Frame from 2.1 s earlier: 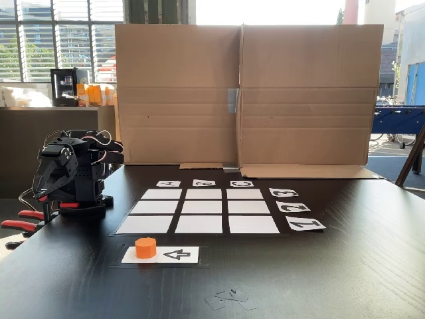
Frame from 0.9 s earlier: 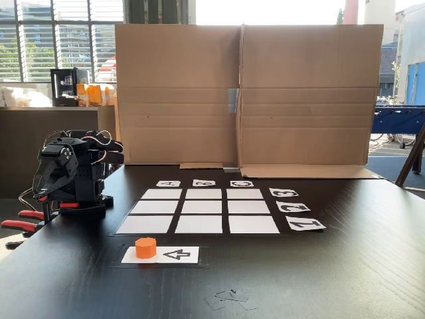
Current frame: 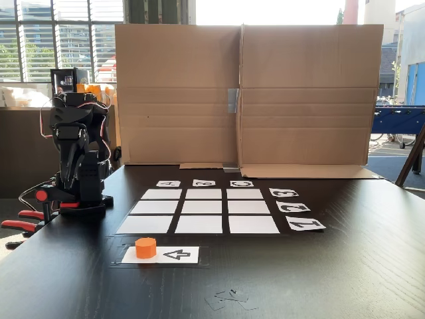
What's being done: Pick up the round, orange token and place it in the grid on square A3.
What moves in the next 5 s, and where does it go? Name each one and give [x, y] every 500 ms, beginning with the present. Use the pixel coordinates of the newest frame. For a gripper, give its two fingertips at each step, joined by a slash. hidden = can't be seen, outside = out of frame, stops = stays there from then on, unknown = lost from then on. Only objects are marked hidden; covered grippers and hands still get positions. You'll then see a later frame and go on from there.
orange token: [145, 248] [145, 248] [145, 248] [145, 248] [145, 248] [145, 248] [143, 247] [145, 230] [150, 200] [160, 169] [167, 156]
black robot gripper: [66, 189]/[66, 185] [79, 189]/[79, 185] [100, 202]/[110, 194] [120, 220]/[142, 214] [126, 233]/[162, 229] [130, 242]/[169, 239] [132, 247]/[159, 247] [134, 231]/[154, 231] [140, 203]/[161, 198] [152, 173]/[169, 163] [163, 160]/[172, 150]

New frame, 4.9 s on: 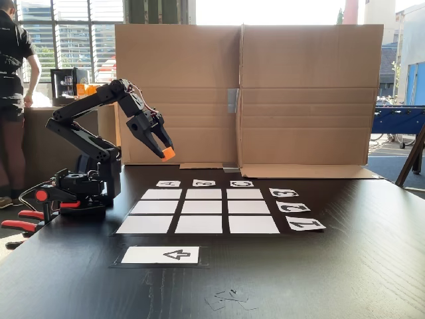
orange token: [167, 154] [165, 165] [161, 176] [161, 184] [159, 188] [155, 192] stops
black robot gripper: [163, 158]/[173, 149] [162, 168]/[168, 161] [161, 179]/[163, 174] [161, 188]/[162, 183] [160, 191]/[161, 186] [157, 189]/[163, 179] [165, 172]/[179, 157] [195, 126]/[214, 98] [126, 88]/[127, 80] [48, 134]/[46, 129] [45, 175]/[43, 171]

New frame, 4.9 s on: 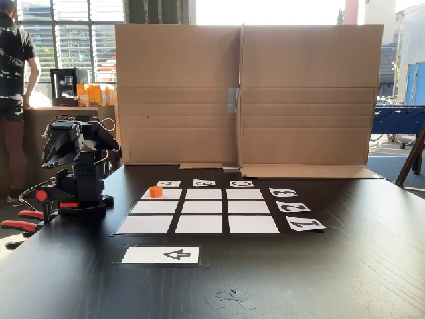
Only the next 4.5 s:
black robot gripper: [45, 167]/[43, 165] [44, 203]/[44, 198] stops

